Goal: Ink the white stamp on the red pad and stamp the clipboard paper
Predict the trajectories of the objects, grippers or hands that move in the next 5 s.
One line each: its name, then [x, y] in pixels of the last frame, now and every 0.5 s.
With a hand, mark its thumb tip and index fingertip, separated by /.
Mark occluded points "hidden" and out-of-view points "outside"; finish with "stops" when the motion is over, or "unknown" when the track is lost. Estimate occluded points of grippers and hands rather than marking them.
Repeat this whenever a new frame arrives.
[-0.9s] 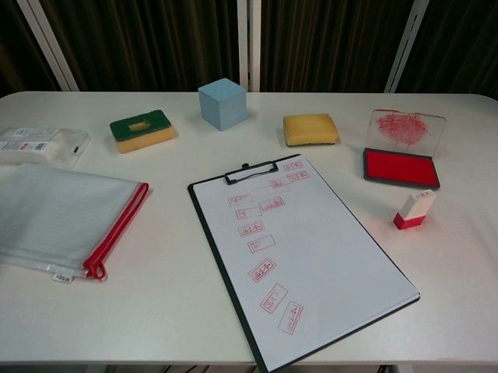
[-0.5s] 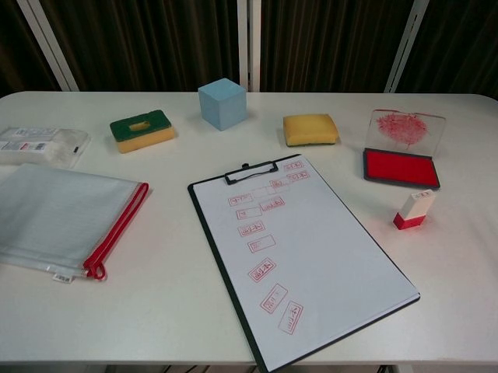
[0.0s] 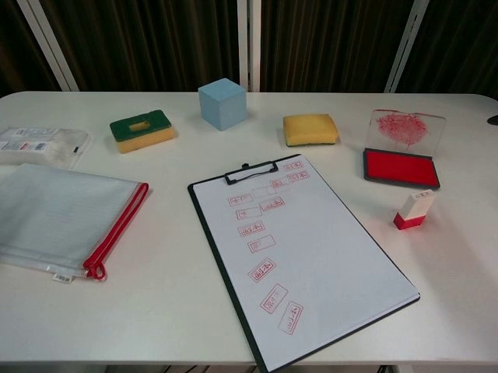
white stamp with red base: [414, 210] [414, 210] [414, 210] [414, 210] [414, 208] [424, 173] [421, 154] [411, 158] [411, 159] [412, 159] [373, 152]
silver robot hand with black fingers: outside [434, 223]/[399, 168] [419, 212]/[402, 191] [419, 211]/[406, 194] [417, 208]/[408, 197] [428, 173]/[419, 157] [422, 154]/[414, 141] [412, 157]/[405, 145] [411, 159]/[403, 146] [412, 159]/[405, 147] [376, 151]/[367, 139]

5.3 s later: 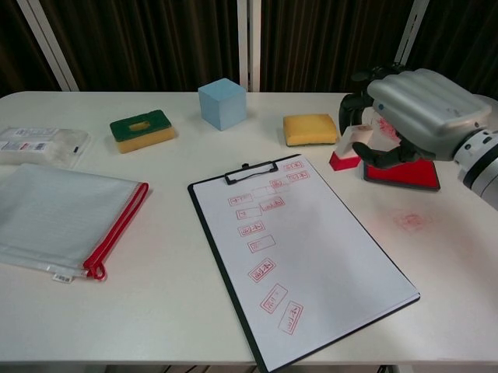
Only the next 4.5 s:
white stamp with red base: [350, 148] [293, 194] [285, 200] [280, 203] [280, 205] [282, 205] [283, 170] [352, 147] [416, 178] [424, 202]
silver robot hand with black fingers: [355, 146]/[345, 134] [293, 193]/[283, 180] [286, 199]/[276, 186] [281, 202]/[272, 190] [280, 204]/[271, 192] [282, 204]/[272, 192] [284, 168]/[274, 157] [355, 145]/[344, 134] [420, 177]/[408, 166] [430, 202]/[417, 193]

